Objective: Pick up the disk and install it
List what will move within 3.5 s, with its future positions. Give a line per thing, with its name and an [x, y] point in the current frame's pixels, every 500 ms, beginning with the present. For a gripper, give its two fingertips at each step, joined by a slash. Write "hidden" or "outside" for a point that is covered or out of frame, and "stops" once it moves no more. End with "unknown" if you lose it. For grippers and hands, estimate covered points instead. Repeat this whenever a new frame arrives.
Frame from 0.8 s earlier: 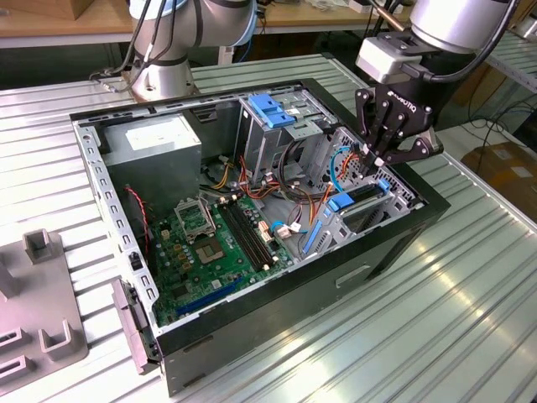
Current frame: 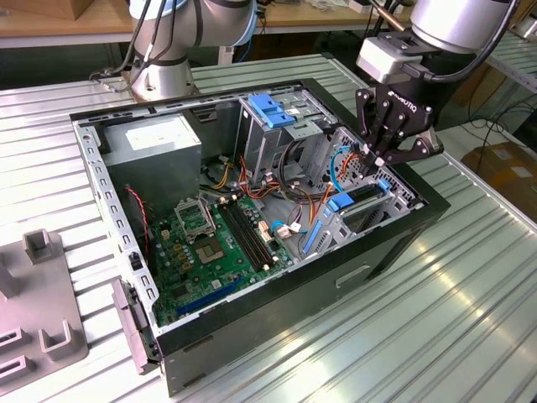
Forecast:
gripper: [368, 170]/[369, 170] [377, 166]/[377, 167] [386, 163]/[386, 163] [391, 161]/[392, 161] stops

